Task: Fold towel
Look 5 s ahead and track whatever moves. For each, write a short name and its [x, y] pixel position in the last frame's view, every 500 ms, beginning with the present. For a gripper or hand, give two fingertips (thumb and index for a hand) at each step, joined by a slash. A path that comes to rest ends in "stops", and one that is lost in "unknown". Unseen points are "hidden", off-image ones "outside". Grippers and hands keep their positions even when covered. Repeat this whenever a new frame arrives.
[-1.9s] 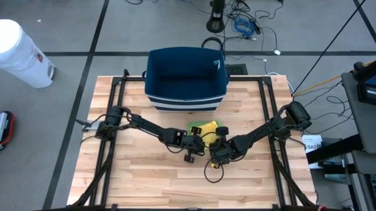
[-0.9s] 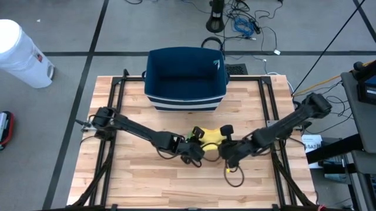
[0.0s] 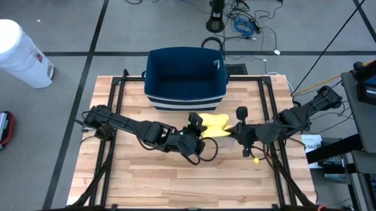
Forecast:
folded yellow towel: [214, 125] [214, 105] [213, 80] [207, 72] [203, 70] [196, 70] [194, 75] [193, 82] [193, 84] [185, 89] [179, 92]
folded green towel: hidden hidden hidden hidden hidden hidden hidden hidden [190, 87] [182, 89] [177, 91]
folded grey-brown towel: [216, 131] [220, 118] [217, 93] [209, 85] [204, 83] [193, 82] [191, 86] [190, 91] [191, 92] [186, 92] [183, 93]
hand on the left: outside outside outside outside outside outside outside outside [160, 209]/[172, 195] [156, 207]/[166, 185] [155, 207]/[164, 181]
hand on the right: outside outside outside outside outside outside outside outside [231, 210]/[220, 206] [233, 210]/[224, 201] [235, 210]/[229, 202]
robot's left gripper: [206, 126]/[206, 127] [206, 104]/[206, 104] [202, 77]/[201, 77] [194, 65]/[194, 65] [192, 65]/[192, 66] [185, 64]/[185, 64] [182, 69]/[181, 69] [182, 81]/[181, 81] [183, 81]/[182, 82] [181, 68]/[180, 73] [180, 62]/[180, 68]
robot's right gripper: [224, 134]/[224, 134] [225, 116]/[225, 116] [223, 90]/[223, 90] [211, 79]/[211, 79] [206, 79]/[206, 79] [199, 79]/[199, 79] [195, 81]/[195, 81] [197, 87]/[197, 87] [198, 87]/[198, 86] [200, 78]/[200, 70] [201, 78]/[200, 71]

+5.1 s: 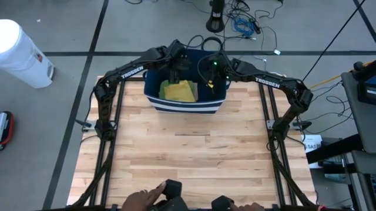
hand on the left: [155, 208]/[165, 182] [166, 210]/[174, 193] outside outside outside outside outside outside outside outside outside
hand on the right: [236, 210]/[230, 203] [244, 210]/[234, 206] outside outside outside outside outside outside outside outside outside
robot's left gripper: [180, 64]/[180, 70] [189, 63]/[188, 70] [191, 64]/[191, 72] [173, 88]/[170, 97] [173, 94]/[170, 101] [167, 98]/[165, 106] [157, 106]/[157, 113] [154, 108]/[155, 115] [149, 103]/[151, 109] stops
robot's right gripper: [202, 81]/[202, 74] [205, 78]/[204, 71] [215, 78]/[215, 69] [252, 104]/[249, 96] [264, 118]/[260, 110] [254, 120]/[251, 112] [246, 121]/[244, 114] [244, 125]/[242, 118] [245, 127]/[243, 119] [244, 120]/[243, 113] [241, 116]/[241, 109]

